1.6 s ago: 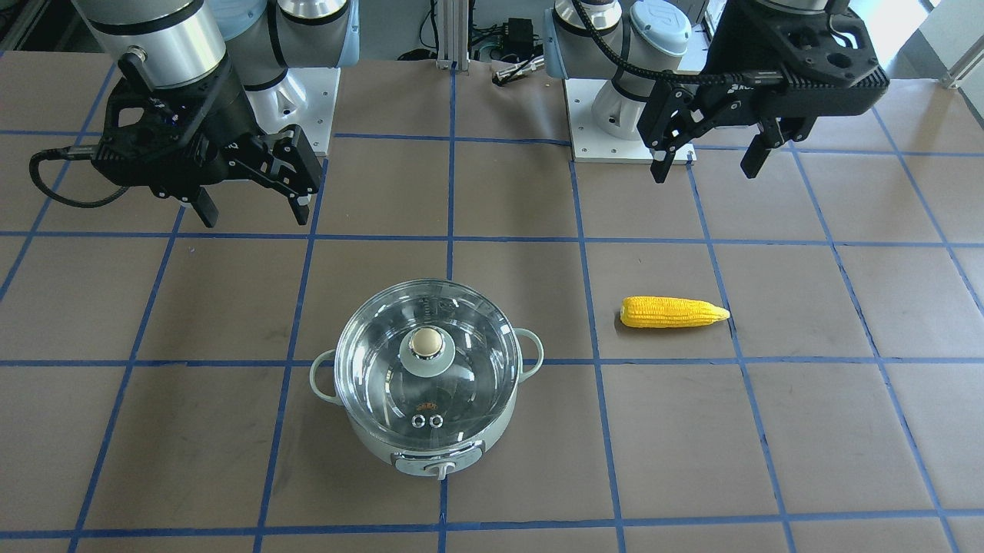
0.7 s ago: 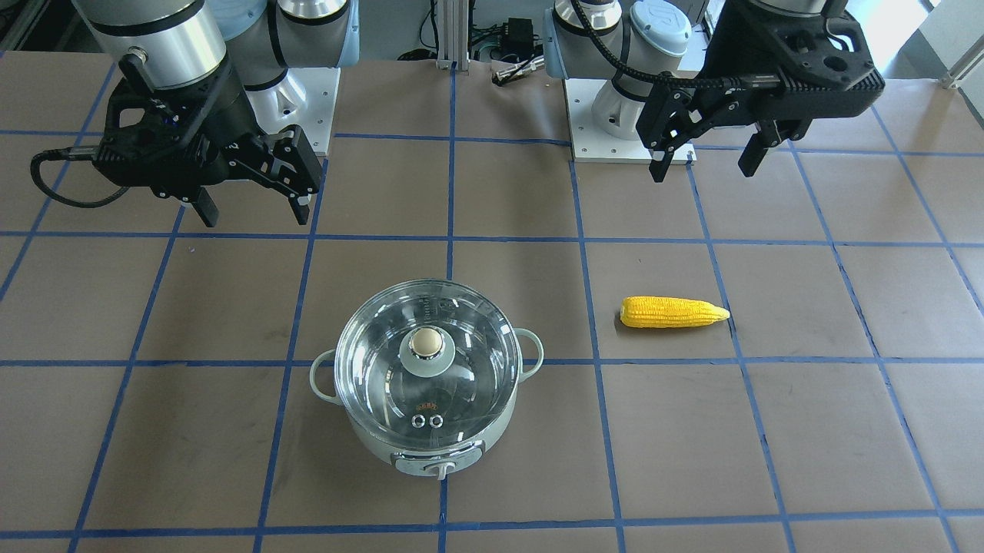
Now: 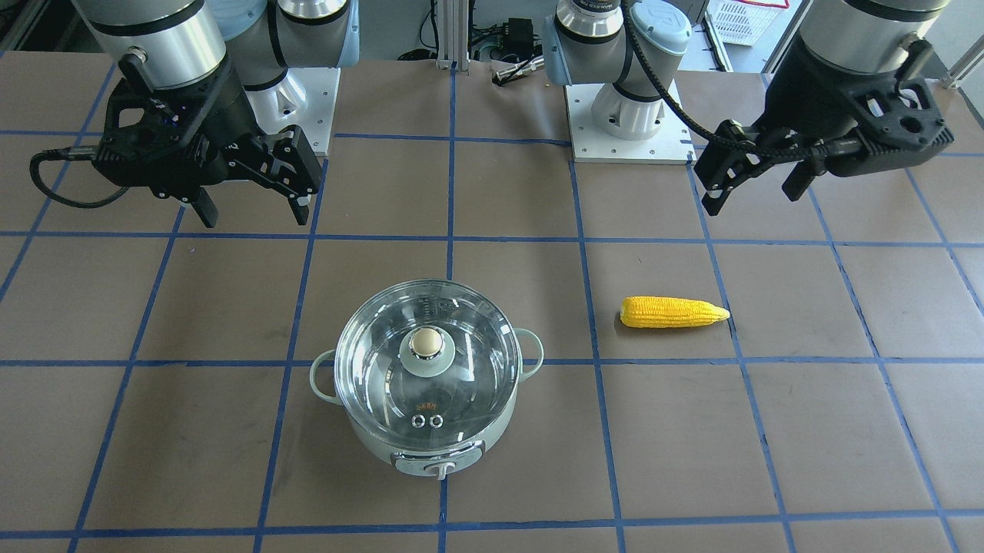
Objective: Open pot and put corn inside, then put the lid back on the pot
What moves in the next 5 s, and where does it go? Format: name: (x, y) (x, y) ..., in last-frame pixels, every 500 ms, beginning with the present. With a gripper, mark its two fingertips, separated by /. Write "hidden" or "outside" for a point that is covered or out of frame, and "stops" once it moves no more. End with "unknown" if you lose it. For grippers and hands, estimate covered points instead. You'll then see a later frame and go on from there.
robot's left gripper: (785, 197)/(712, 211) (810, 214)/(746, 242) (784, 217)/(742, 260) (762, 226)/(734, 277) (717, 255)/(709, 312) (697, 259)/(695, 314) (680, 281)/(679, 332) (671, 286)/(670, 337) (670, 284)/(668, 334) (666, 291)/(665, 327) (666, 300)/(665, 317)
robot's right gripper: (303, 221)/(219, 222) (303, 221)/(218, 222) (302, 221)/(218, 222) (303, 221)/(218, 222) (302, 222)/(218, 223) (301, 222)/(216, 223) (301, 223)/(216, 223) (300, 223)/(215, 223) (304, 245)/(221, 241) (392, 308)/(313, 299) (450, 327)/(379, 319)

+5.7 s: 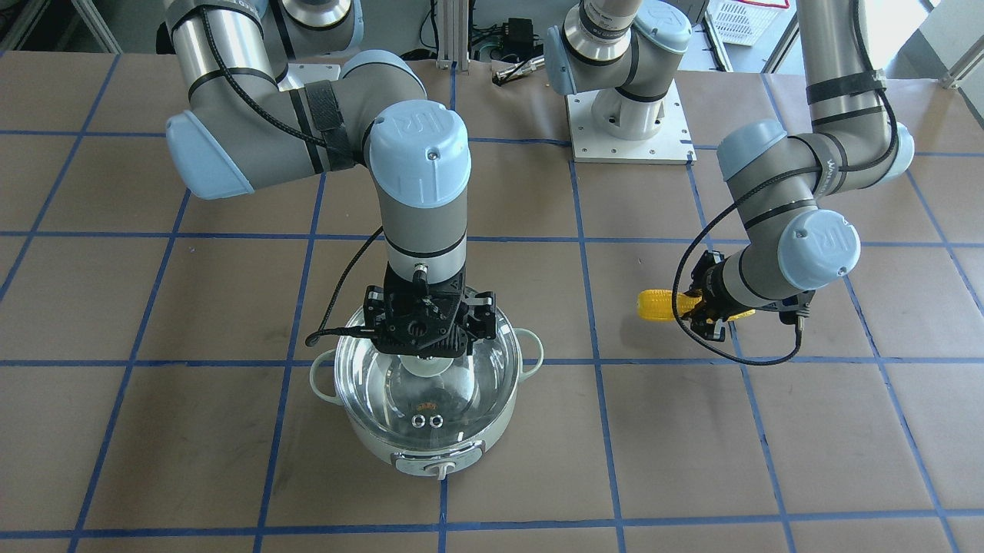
glass pot lid: (426, 359) (427, 359) (429, 359) (413, 355) (390, 346) (331, 288) (273, 229) (237, 192) stops
yellow corn cob: (693, 306) (702, 299) (710, 293) (702, 295) (685, 299) (611, 314) (537, 330) (478, 346) (443, 362) (436, 368) (431, 371)
robot's left gripper: (685, 299)/(685, 317) (698, 292)/(699, 311) (704, 286)/(705, 305) (697, 283)/(699, 302) (679, 290)/(681, 310) (634, 304)/(637, 326) (543, 325)/(545, 347) (470, 339)/(469, 360) (439, 357)/(437, 378) (425, 361)/(423, 381) (424, 366)/(422, 386)
robot's right gripper: (467, 351)/(400, 347) (461, 357)/(395, 349) (457, 358)/(401, 351) (445, 359)/(408, 355) (407, 339)/(366, 334) (308, 241)/(262, 235) (258, 183)/(210, 181) (254, 176)/(205, 175) stops

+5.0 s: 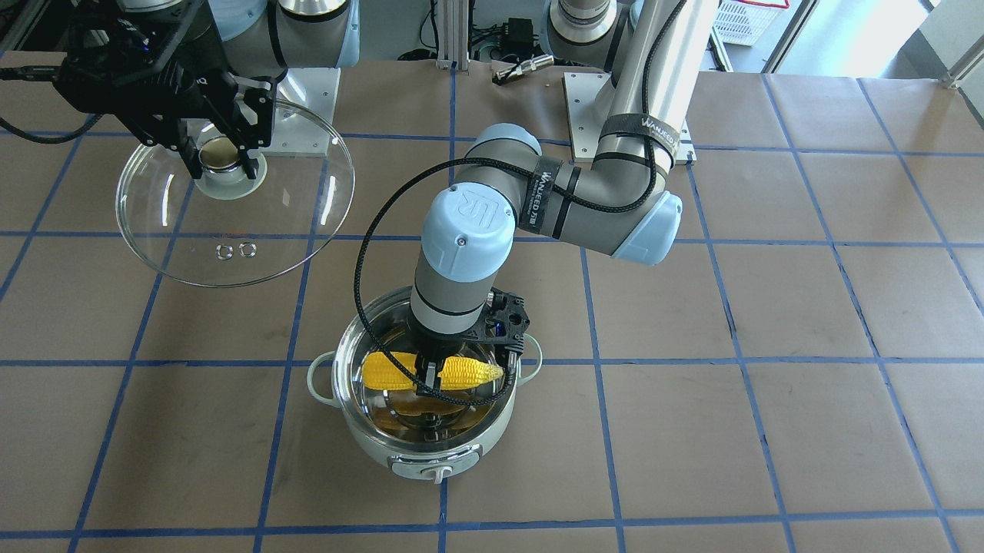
glass pot lid: (235, 192) (235, 193) (234, 193) (234, 194) (231, 201) (317, 269) (413, 343) (434, 355) (429, 357) stops
yellow corn cob: (430, 372) (428, 380) (426, 388) (424, 396) stops
robot's left gripper: (425, 366)/(422, 386) (426, 364)/(423, 390) (428, 345)/(422, 404) (433, 338)/(423, 397) (449, 303)/(424, 358) (557, 292)/(529, 347) (707, 265)/(666, 308) (751, 253)/(691, 277) (763, 249)/(697, 272) (707, 229)/(635, 245) (686, 203)/(612, 215)
robot's right gripper: (253, 177)/(205, 176) (253, 176)/(204, 175) (253, 177)/(204, 176) (252, 177)/(204, 176) (245, 182)/(197, 180) (325, 250)/(279, 249) (437, 332)/(396, 331) (457, 345)/(418, 343) (446, 348)/(409, 345) stops

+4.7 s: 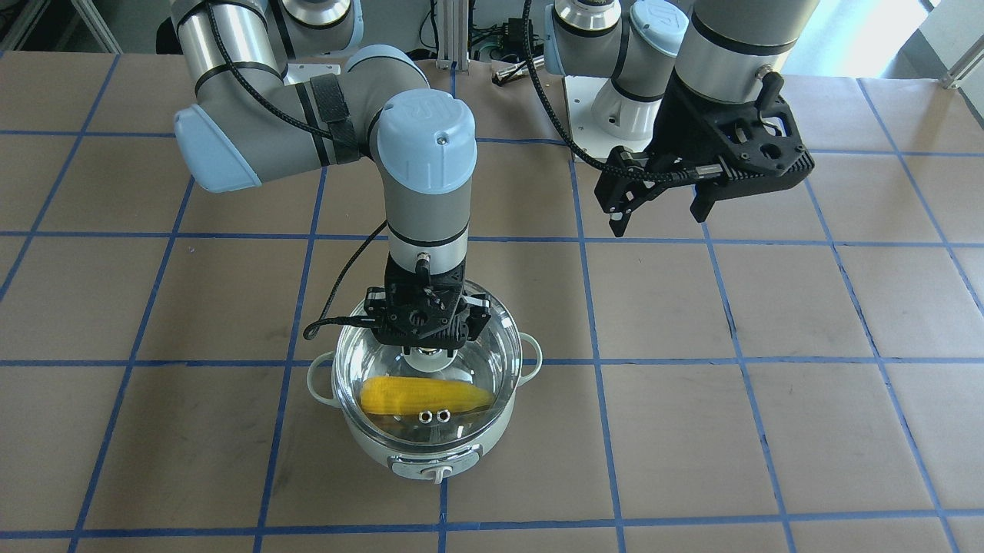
robot's left gripper: (693, 218)/(620, 232) (688, 192)/(613, 202) (687, 189)/(612, 197) (686, 193)/(611, 201) (686, 196)/(611, 204) stops
robot's right gripper: (448, 353)/(410, 350) (446, 356)/(409, 354) (444, 360)/(407, 357) (445, 362)/(408, 359) (445, 360)/(407, 358) (444, 360)/(407, 358) (453, 355)/(394, 353) (395, 303)/(315, 296) (298, 197)/(209, 190) (289, 179)/(199, 172) (289, 178)/(199, 171)

